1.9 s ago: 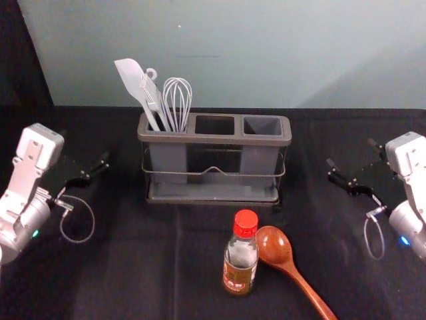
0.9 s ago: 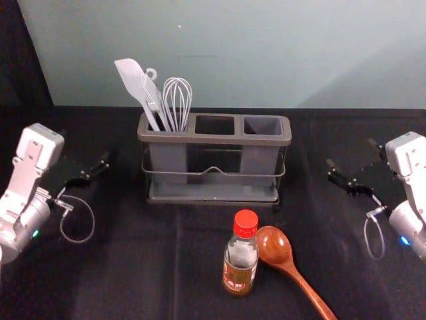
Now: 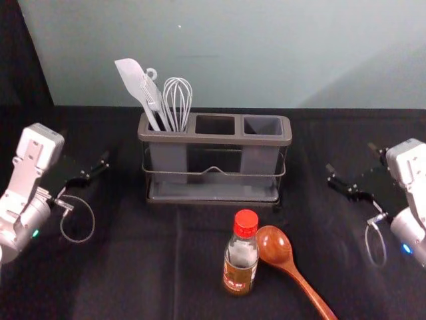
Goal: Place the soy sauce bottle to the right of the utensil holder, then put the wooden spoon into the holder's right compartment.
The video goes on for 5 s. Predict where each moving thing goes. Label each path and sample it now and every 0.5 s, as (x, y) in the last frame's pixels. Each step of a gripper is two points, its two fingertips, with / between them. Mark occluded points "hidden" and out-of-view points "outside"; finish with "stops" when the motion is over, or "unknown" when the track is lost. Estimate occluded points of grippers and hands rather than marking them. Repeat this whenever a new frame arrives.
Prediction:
soy sauce bottle with red cap: (241, 256) (241, 256) (241, 256) (241, 256) (241, 256) (241, 256) (241, 256) (272, 238) (303, 219) (333, 191) (325, 155)
robot's right gripper: (332, 170)/(371, 149) (322, 206)/(362, 182) (297, 234)/(338, 205) (260, 256)/(299, 220) (232, 252)/(272, 216) (218, 246)/(256, 210) (224, 232)/(246, 211) (234, 226)/(250, 211) (283, 198)/(300, 185) (332, 159)/(349, 149) (323, 122)/(339, 115)

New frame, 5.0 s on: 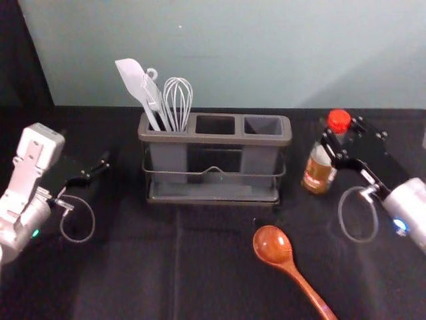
soy sauce bottle with red cap: (325, 155) (310, 155) (310, 155) (307, 157) stops
robot's right gripper: (323, 122)/(339, 115) (311, 123)/(326, 117) (312, 123)/(327, 118) (309, 125)/(325, 118) (309, 117)/(344, 104) (308, 129)/(351, 110) (275, 206)/(314, 182) (260, 236)/(296, 213) (261, 236)/(296, 213) (262, 246)/(299, 221) (253, 252)/(288, 229)

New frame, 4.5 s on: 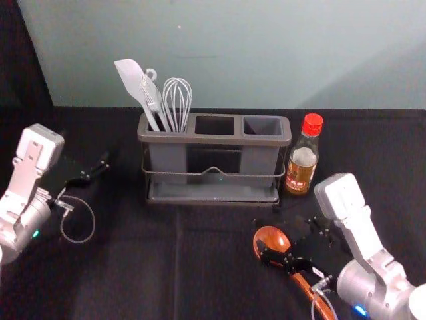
wooden spoon: (290, 268) (290, 268) (290, 268) (290, 268) (290, 268) (290, 268) (294, 264) (312, 238) (326, 216) (327, 212) (329, 208)
robot's right gripper: (262, 246)/(299, 221) (253, 252)/(288, 229) (254, 252)/(289, 231) (252, 255)/(286, 233) (250, 256)/(285, 233) (251, 257)/(285, 234) (256, 254)/(285, 235) (272, 222)/(305, 202) (293, 179)/(332, 158) (295, 175)/(334, 154) (295, 174)/(334, 154)

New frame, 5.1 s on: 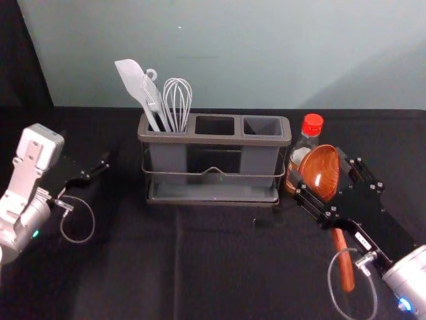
wooden spoon: (329, 207) (308, 155) (288, 103) (273, 73) (267, 79) (261, 84) (257, 90) (256, 98) (254, 106) (254, 111) (253, 114)
robot's right gripper: (295, 174)/(334, 154) (283, 132)/(322, 108) (255, 65)/(291, 38) (239, 29)/(274, 4) (230, 22)/outside (235, 41)/(269, 20) (238, 65)/(271, 46) (234, 77)/(267, 59) (234, 81)/(266, 63) stops

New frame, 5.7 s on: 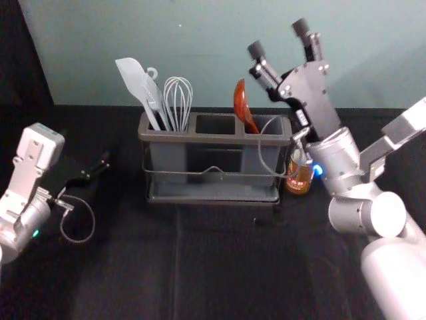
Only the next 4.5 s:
robot's right gripper: (258, 43)/(301, 21) (313, 21)/outside (344, 31)/(394, 11) (354, 81)/(398, 64) (340, 119)/(379, 104) (328, 132)/(365, 116) stops

